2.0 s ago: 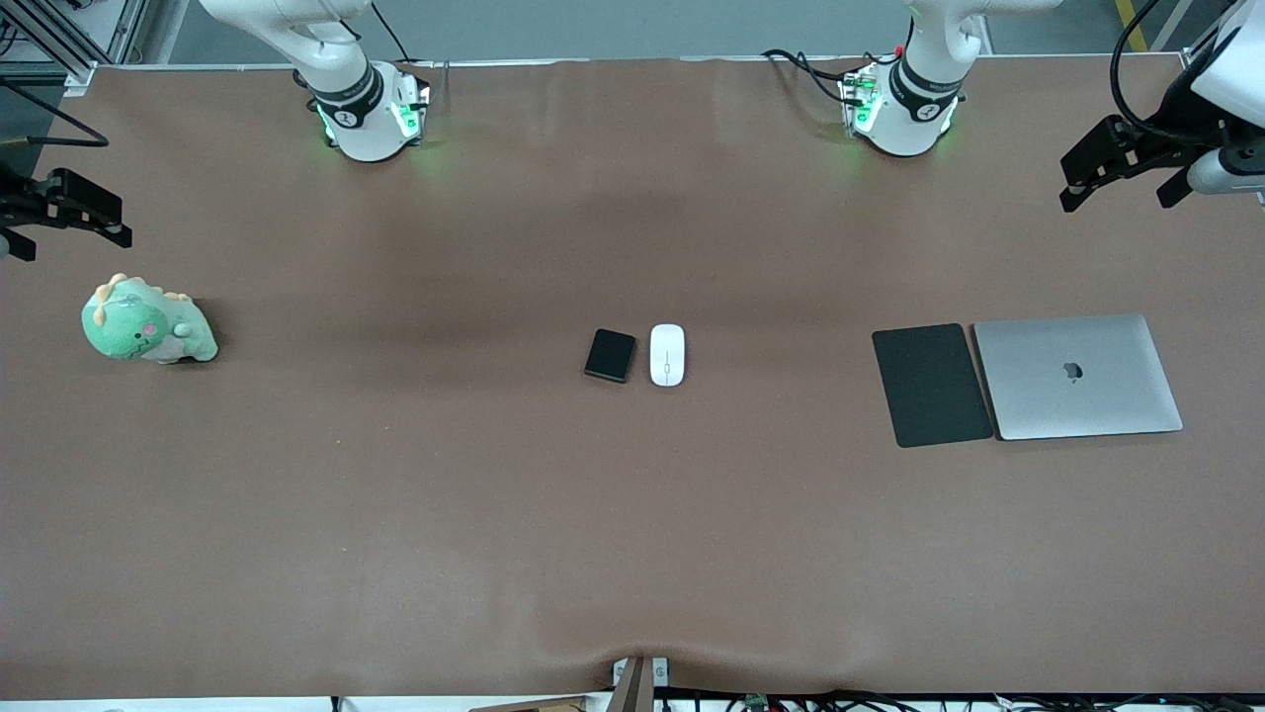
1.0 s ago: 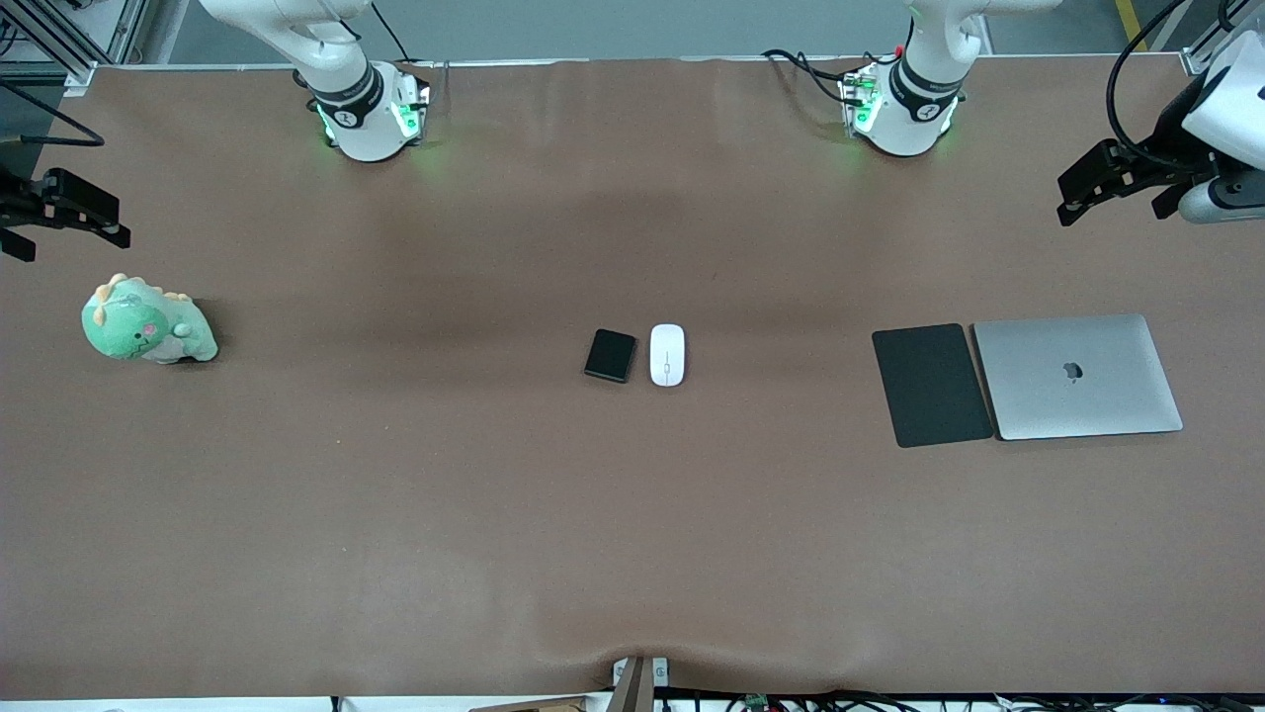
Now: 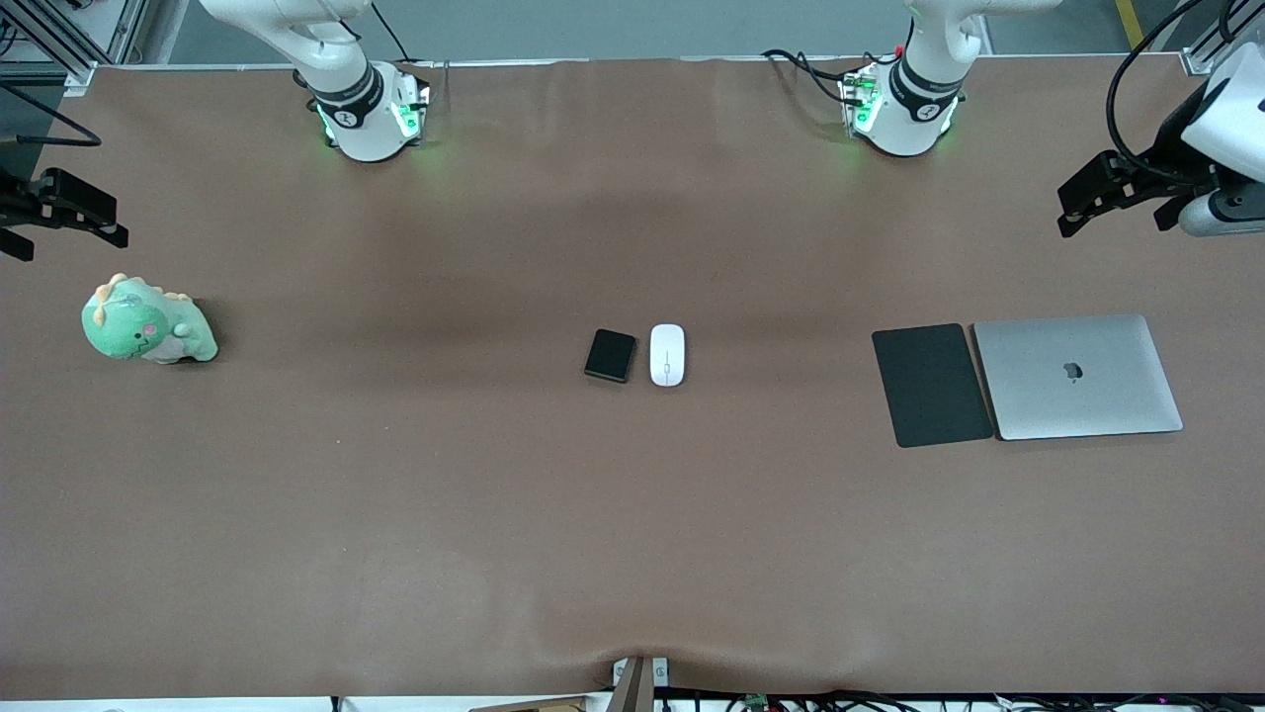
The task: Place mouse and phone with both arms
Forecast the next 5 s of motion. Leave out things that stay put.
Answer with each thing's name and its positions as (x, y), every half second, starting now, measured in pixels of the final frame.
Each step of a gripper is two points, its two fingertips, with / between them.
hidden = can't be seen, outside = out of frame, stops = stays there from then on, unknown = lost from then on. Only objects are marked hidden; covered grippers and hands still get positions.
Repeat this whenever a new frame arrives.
robot's left gripper: (1065, 230)/(1154, 224) (1054, 250)/(1139, 244) (1029, 288)/(1106, 282) (933, 323)/(1003, 319) (801, 340)/(863, 339) (709, 351)/(764, 351) (664, 360)/(716, 356) (651, 360)/(702, 357) (642, 362)/(692, 359) (643, 362)/(690, 360) (652, 365)/(684, 364)
robot's right gripper: (36, 253)/(124, 240) (37, 249)/(124, 244) (38, 248)/(125, 245) (41, 249)/(127, 245) (44, 249)/(130, 245) (56, 244)/(138, 239) (80, 237)/(159, 230) (138, 270)/(210, 263) (159, 279)/(229, 271) (210, 280)/(279, 268) (246, 281)/(311, 271)

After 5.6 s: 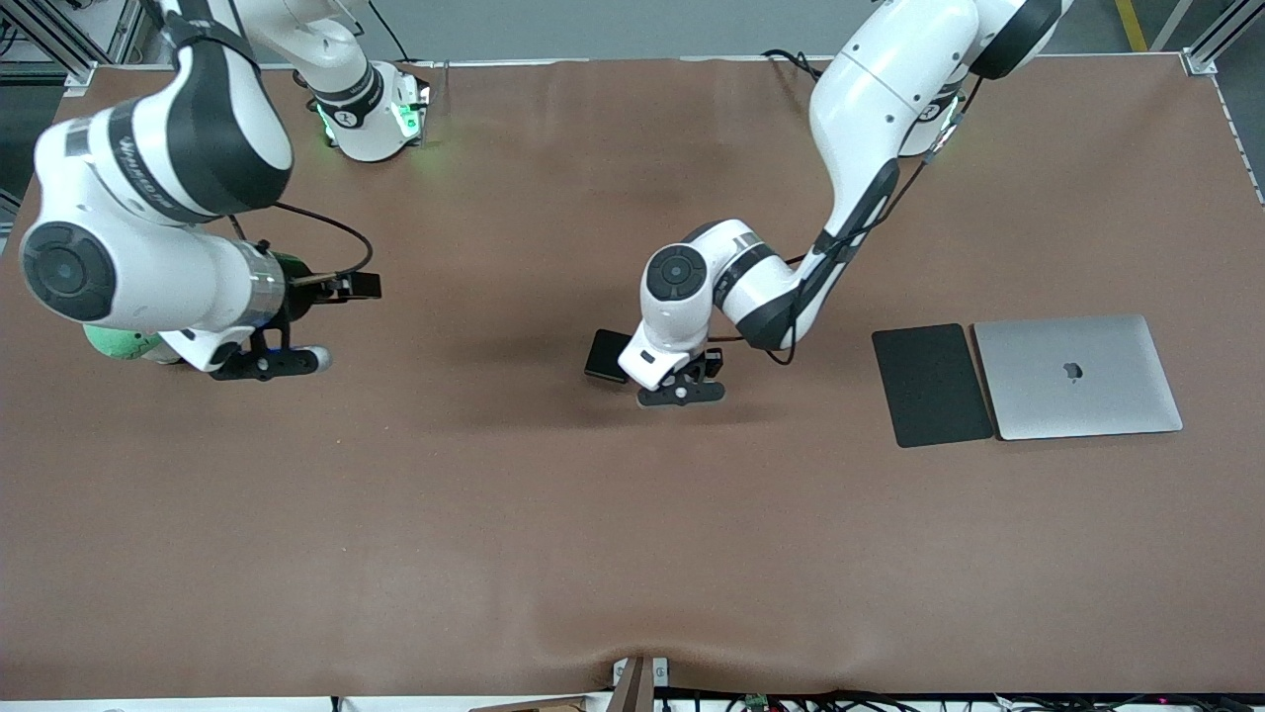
white computer mouse: hidden hidden hidden (909, 388) (944, 376) (949, 369) (947, 367) (944, 364) (939, 366) stops
robot's left gripper: (657, 381)/(690, 379) (706, 403)/(742, 398) (828, 421)/(868, 416) (903, 411)/(942, 404) (944, 399)/(982, 391) (946, 386)/(982, 379) (947, 378)/(981, 372) (933, 376)/(967, 372) (927, 377)/(961, 374) (924, 382)/(957, 379) (922, 388)/(954, 385)
robot's right gripper: (312, 295)/(376, 289) (360, 304)/(423, 301) (419, 316)/(481, 315) (473, 327)/(532, 328) (523, 341)/(578, 345) (551, 351)/(604, 358) (570, 352)/(620, 361) (583, 350)/(632, 360) (589, 348)/(636, 360) (592, 351)/(631, 360) (577, 347)/(616, 358)

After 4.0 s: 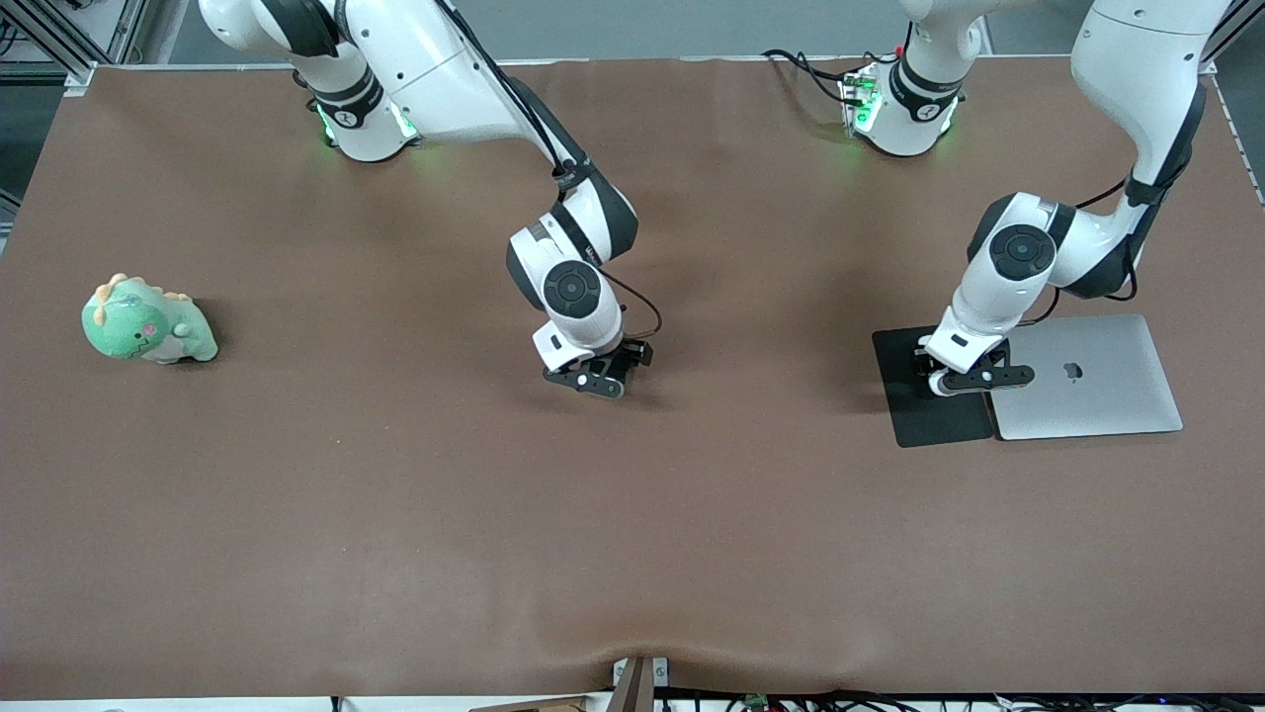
small black phone: (611, 356) (599, 356) (588, 356) (561, 356) (499, 354) (451, 352) (390, 356) (334, 358) (314, 353) (290, 344) (287, 340)
robot's left gripper: (927, 378)/(961, 374) (924, 383)/(957, 380) (922, 388)/(955, 385) (924, 399)/(978, 394) (915, 402)/(976, 396) (971, 384)/(1053, 369) (1011, 307)/(1100, 291) (1075, 248)/(1169, 240) (1081, 206)/(1174, 203) (1047, 203)/(1138, 204) (1044, 220)/(1135, 221)
robot's right gripper: (589, 348)/(636, 360) (592, 351)/(631, 360) (576, 347)/(614, 358) (546, 348)/(586, 361) (478, 346)/(519, 357) (431, 348)/(473, 356) (355, 358)/(396, 362) (313, 357)/(353, 358) (298, 352)/(337, 353) (271, 341)/(310, 343) (268, 338)/(306, 340)

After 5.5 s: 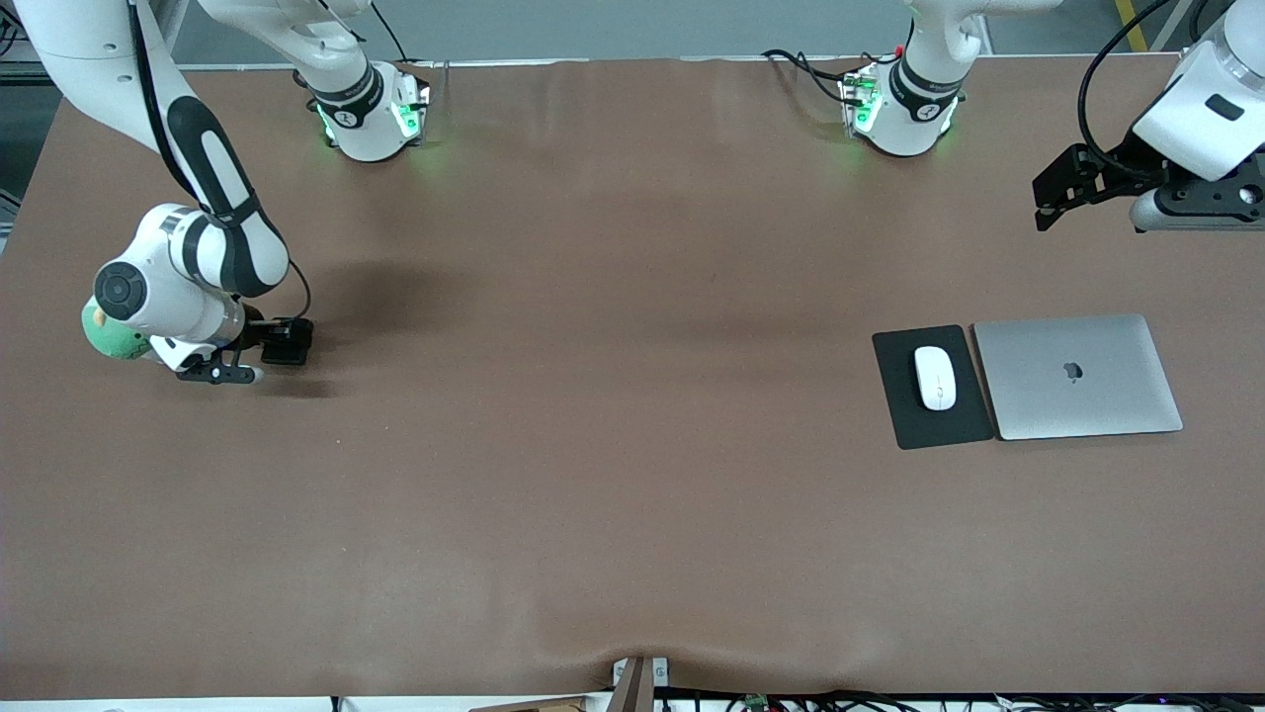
robot's left gripper: (1042, 224)/(1132, 226) (1046, 224)/(1137, 225) (1061, 210)/(1153, 209) stops
robot's right gripper: (258, 339)/(305, 341) (223, 339)/(272, 337) (181, 329)/(235, 325) (161, 315)/(220, 299) (101, 313)/(171, 293) (96, 297)/(170, 272) (94, 296)/(168, 270) (74, 296)/(152, 271) (19, 270)/(106, 244) (27, 232)/(108, 217) (34, 226)/(112, 213)

